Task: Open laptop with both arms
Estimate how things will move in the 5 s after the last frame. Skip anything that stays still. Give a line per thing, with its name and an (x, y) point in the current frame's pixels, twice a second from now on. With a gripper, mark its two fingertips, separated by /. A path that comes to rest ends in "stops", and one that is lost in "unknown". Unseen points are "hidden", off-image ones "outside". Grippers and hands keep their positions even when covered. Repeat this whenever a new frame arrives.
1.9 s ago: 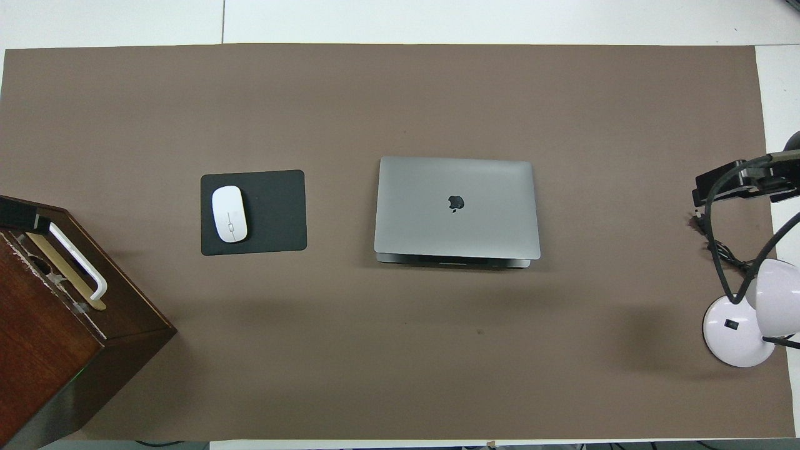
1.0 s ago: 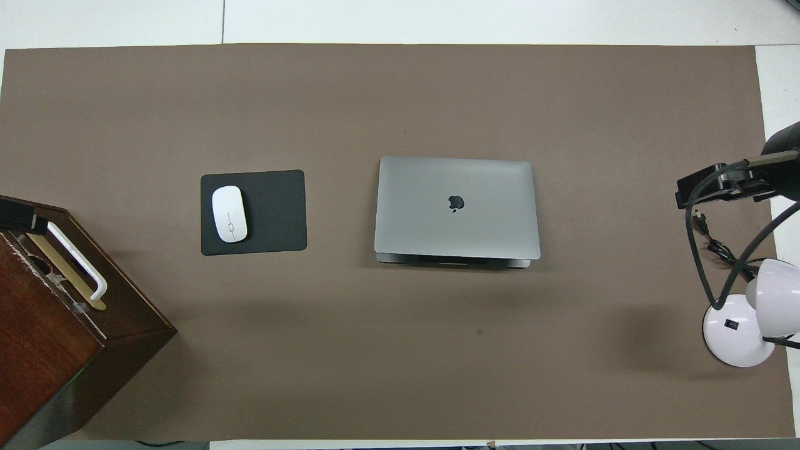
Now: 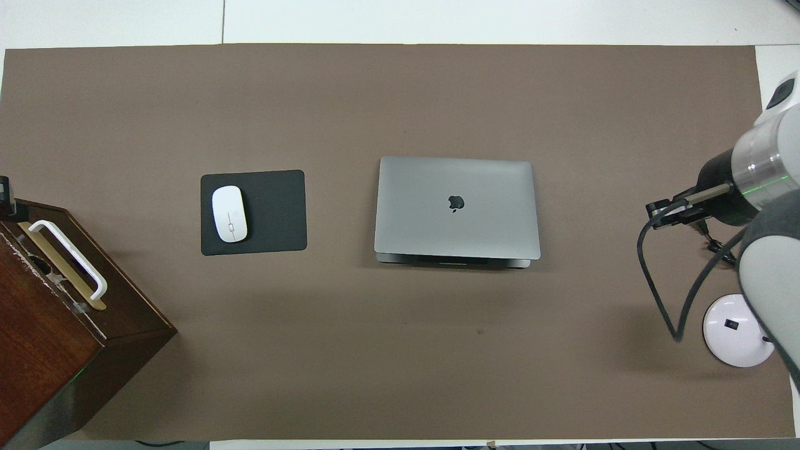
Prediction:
robot's left gripper: (19, 213)/(18, 213) (64, 201)/(64, 201) (144, 206)/(144, 206) (212, 240)/(212, 240) (266, 247)/(266, 247) (311, 253)/(310, 253) (342, 261)/(342, 261) (364, 273)/(364, 273) (379, 262)/(378, 262) (382, 251)/(381, 251) (382, 247)/(382, 247)
robot's right gripper: (656, 220)/(655, 220) (606, 237)/(583, 245) (553, 253)/(522, 255) (514, 276)/(481, 261) (497, 276)/(463, 243) (467, 266)/(441, 230) stops

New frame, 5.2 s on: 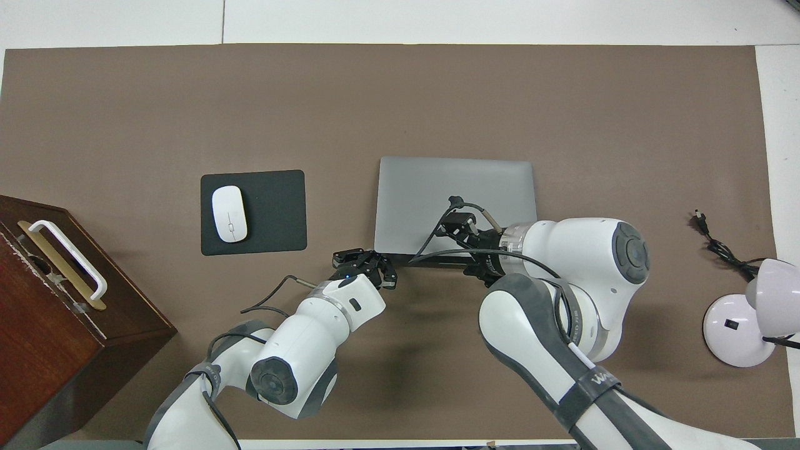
silver laptop: (458, 211) (458, 211) (458, 211) (458, 211) (458, 211) (458, 211) (458, 211) (458, 211) (458, 208) (459, 200) (460, 191)
robot's right gripper: (465, 268)/(439, 233) (465, 267)/(440, 232) (468, 263)/(442, 229) (468, 260)/(441, 226) (467, 259)/(441, 225) (465, 255)/(437, 223) (461, 218)/(433, 184) (459, 192)/(430, 156) (451, 166)/(421, 130) (478, 143)/(441, 117) (481, 125)/(444, 99)

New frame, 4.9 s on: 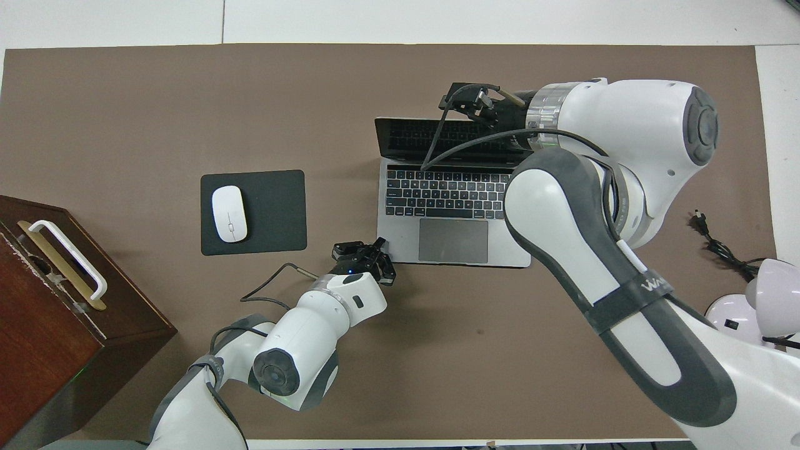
robot's left gripper: (383, 240)/(382, 240) (383, 240)/(382, 240) (383, 240)/(382, 240) (379, 233)/(378, 233) (374, 230)/(373, 230) (339, 231)/(338, 231) (269, 230)/(245, 224) (198, 250)/(139, 232) (88, 251)/(22, 243) (30, 247)/outside (40, 226)/outside
robot's right gripper: (480, 130)/(443, 103) (486, 112)/(449, 88) (470, 117)/(429, 96) (492, 149)/(441, 144) (546, 193)/(488, 197) (612, 222)/(548, 232) (670, 221)/(603, 228) (685, 201)/(620, 204) (705, 202)/(637, 204) (744, 196)/(675, 195) (741, 196)/(673, 195)

